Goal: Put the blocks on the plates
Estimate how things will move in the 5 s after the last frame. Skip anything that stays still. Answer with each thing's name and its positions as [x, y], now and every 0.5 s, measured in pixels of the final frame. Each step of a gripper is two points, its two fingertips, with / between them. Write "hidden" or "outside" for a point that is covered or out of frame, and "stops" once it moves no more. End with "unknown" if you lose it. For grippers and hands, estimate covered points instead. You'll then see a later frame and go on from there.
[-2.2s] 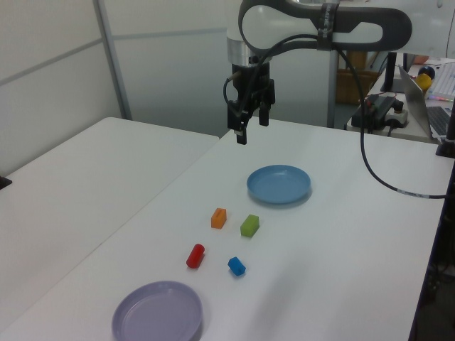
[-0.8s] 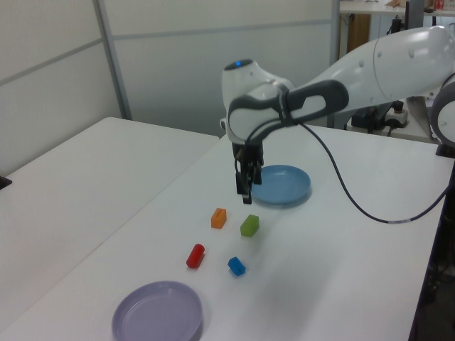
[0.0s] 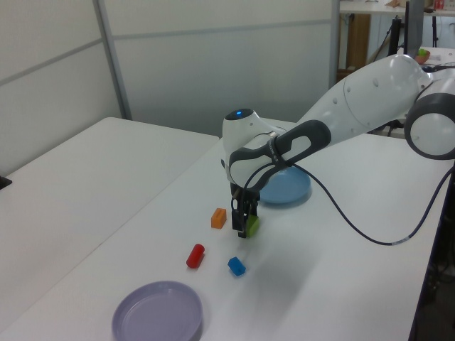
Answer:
green rectangular block: [250, 226] [249, 227] [257, 170] [286, 173] [284, 182] [284, 187] stops
orange rectangular block: [219, 218] [219, 218] [219, 218] [219, 218] [219, 218] [219, 218] [219, 218] [219, 218] [219, 219] [219, 217] [228, 192]
gripper: [254, 217]/[243, 236] [250, 221]/[243, 235] [262, 165]/[252, 176] [289, 170]/[279, 180] [287, 178]/[277, 188] [287, 175]/[273, 190] [264, 175]/[250, 191] [236, 193]/[223, 210] [228, 211]/[215, 229] [227, 216]/[219, 226] [229, 192]/[220, 201]

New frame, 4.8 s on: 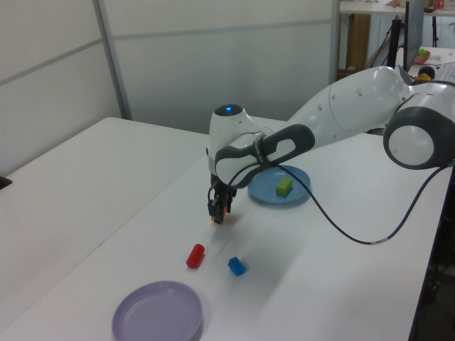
orange rectangular block: [220, 213] [243, 169] [269, 173] [262, 180] [262, 180] [262, 180] hidden hidden hidden [262, 180] hidden
red cylinder block: [196, 256] [196, 256] [196, 256] [196, 256] [196, 256] [196, 256] [196, 256] [196, 256] [196, 255] [179, 245] [158, 276]
gripper: [227, 212]/[219, 222] [256, 164]/[247, 172] [277, 175]/[268, 182] [278, 169]/[262, 183] [237, 180]/[222, 196] [215, 219]/[202, 238] [217, 236]/[206, 259] [213, 240]/[202, 264] [206, 248]/[197, 267] [192, 239]/[183, 255] [166, 272]/[158, 293]

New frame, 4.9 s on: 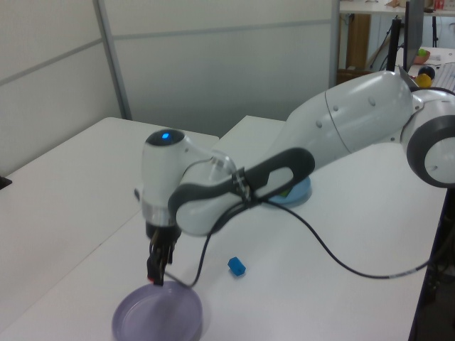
red cylinder block: [158, 270] [161, 298] [162, 310] stops
small blue block: [237, 266] [237, 266] [237, 266] [237, 266] [237, 266] [237, 266] [229, 257] [204, 266] [188, 311] [183, 318] [183, 318]
gripper: [168, 260]/[159, 279] [169, 289]/[161, 311] [180, 281]/[168, 313] [230, 221]/[209, 246] [247, 252]/[220, 270] [247, 262]/[226, 274] [239, 258]/[228, 265] [208, 262]/[197, 271] [191, 311]/[181, 323] [184, 295]/[161, 318] [211, 225]/[183, 248]

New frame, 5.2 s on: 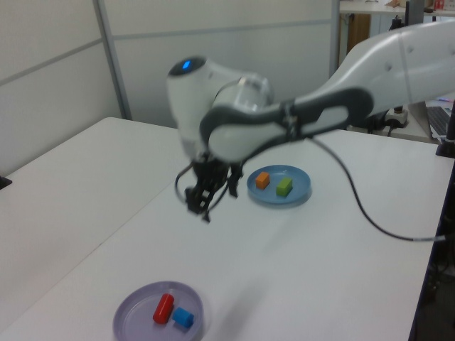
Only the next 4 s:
gripper: [233, 197]/[207, 220] [271, 144]/[250, 162] [276, 140]/[255, 157] [276, 138]/[257, 156] [286, 124]/[269, 141] stops

